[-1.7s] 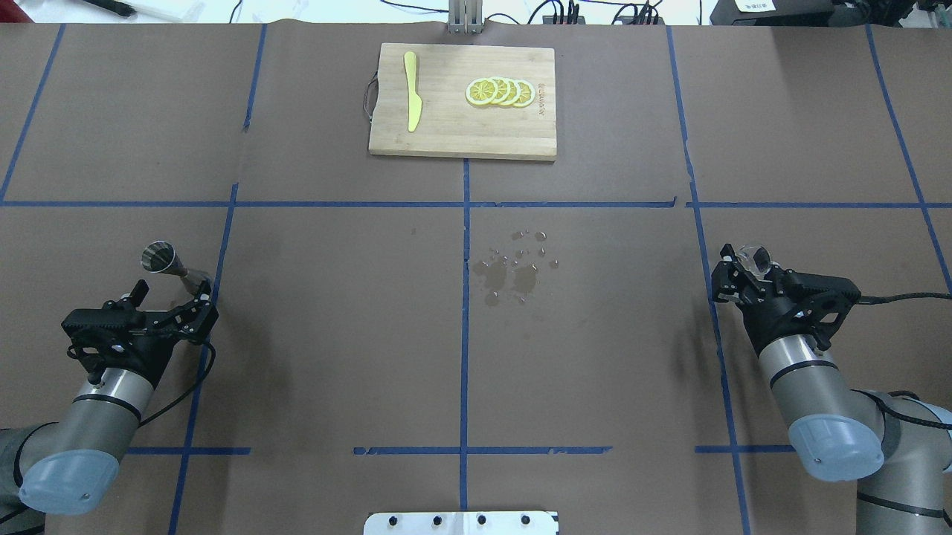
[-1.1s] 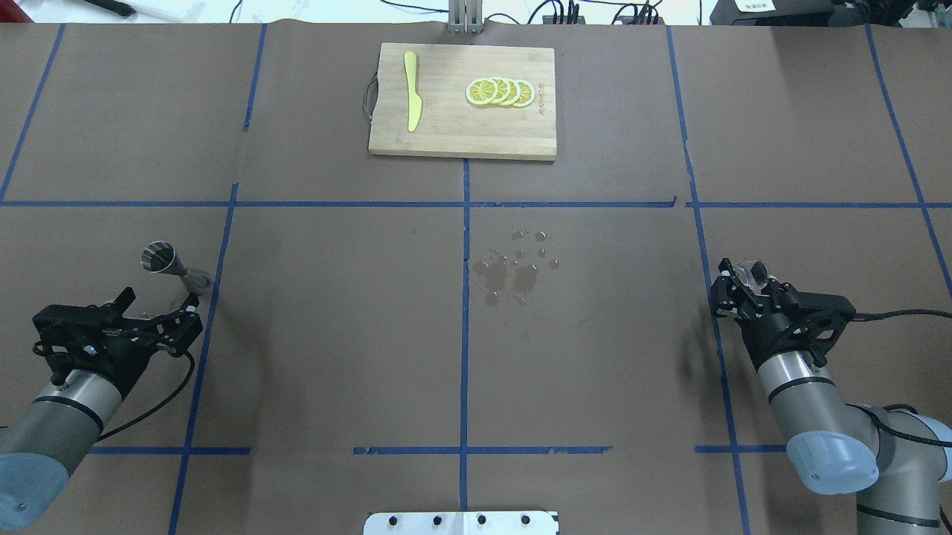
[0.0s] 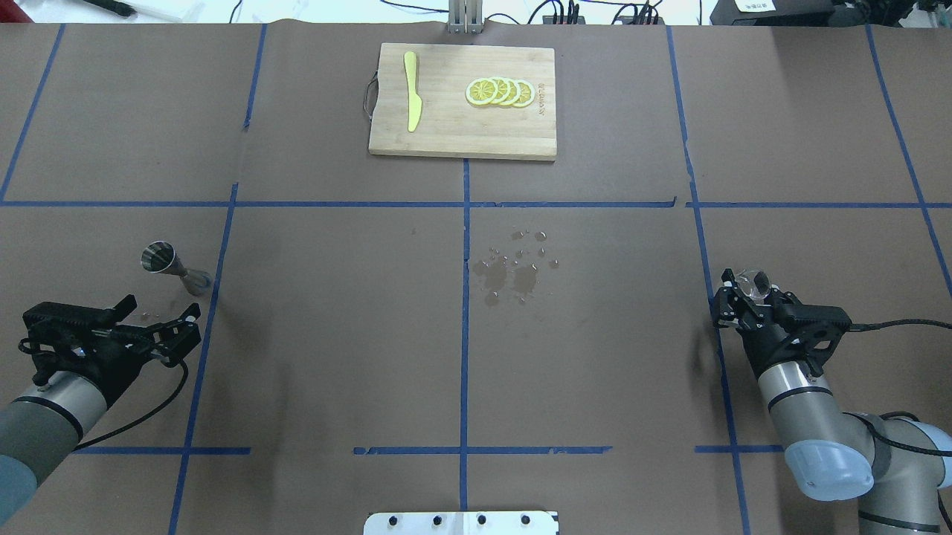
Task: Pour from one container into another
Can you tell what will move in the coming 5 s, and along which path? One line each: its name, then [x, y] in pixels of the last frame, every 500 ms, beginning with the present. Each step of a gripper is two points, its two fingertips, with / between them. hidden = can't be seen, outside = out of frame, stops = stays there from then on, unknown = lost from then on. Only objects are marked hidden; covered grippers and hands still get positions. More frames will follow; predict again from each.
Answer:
robot's left gripper: [138, 298]/[197, 306] [138, 298]/[197, 306] [139, 298]/[198, 306] [143, 299]/[201, 308] [151, 306]/[208, 315] [156, 320]/[213, 331] [150, 339]/[207, 352] [152, 369]/[211, 384] [134, 389]/[197, 406] [95, 372]/[164, 394] [79, 303]/[150, 333]
robot's right gripper: [724, 270]/[753, 272] [724, 273]/[754, 275] [716, 276]/[765, 279] [721, 278]/[775, 280] [735, 284]/[792, 285] [739, 319]/[794, 318] [754, 358]/[810, 356] [772, 393]/[833, 389] [808, 398]/[878, 390] [859, 368]/[934, 354] [909, 319]/outside

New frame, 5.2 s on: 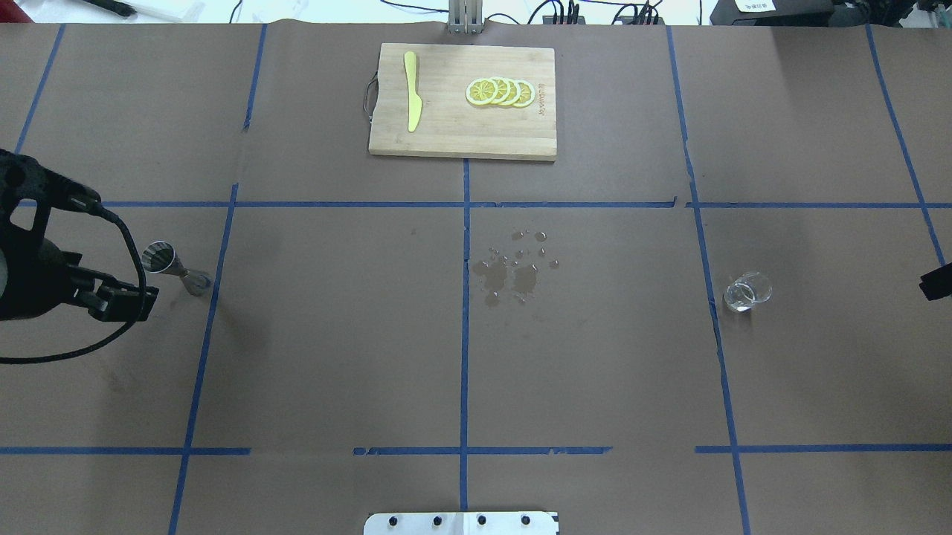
robot's left gripper: [79, 262]/[149, 295] [35, 170]/[101, 209] outside outside outside outside outside outside outside stops
robot's right gripper: [928, 290]/outside outside outside outside outside outside outside outside stops

